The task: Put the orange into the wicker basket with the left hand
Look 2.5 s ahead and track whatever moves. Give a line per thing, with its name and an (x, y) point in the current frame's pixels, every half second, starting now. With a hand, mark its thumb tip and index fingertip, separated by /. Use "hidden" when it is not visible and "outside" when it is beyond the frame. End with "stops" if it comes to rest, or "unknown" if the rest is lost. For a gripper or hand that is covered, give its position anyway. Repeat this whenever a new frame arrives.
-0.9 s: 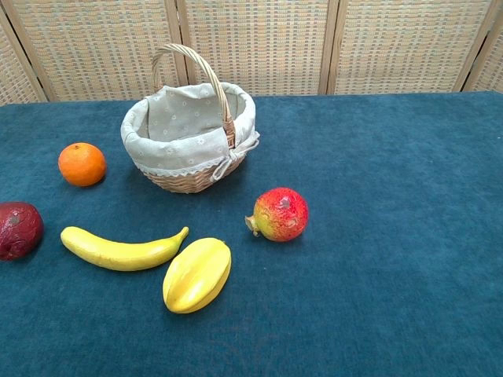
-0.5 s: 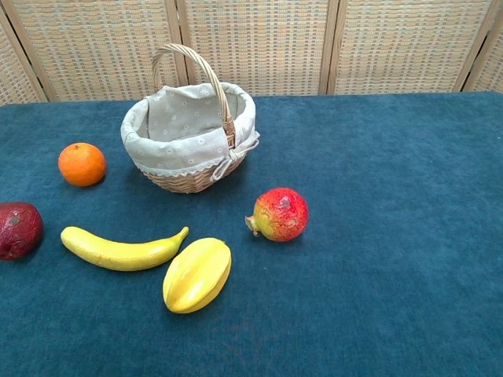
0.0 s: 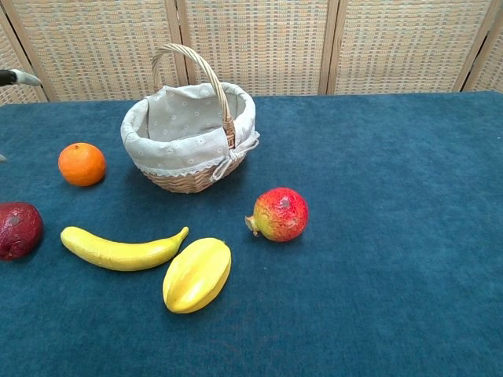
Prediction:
orange: (82, 164) (82, 164) (81, 121) (106, 60) (154, 108) hidden
left robot hand: (5, 159)/(40, 82) (67, 182)/(97, 134) (75, 139)/(91, 98) (98, 84)/(115, 31) (134, 105)/(152, 20) outside

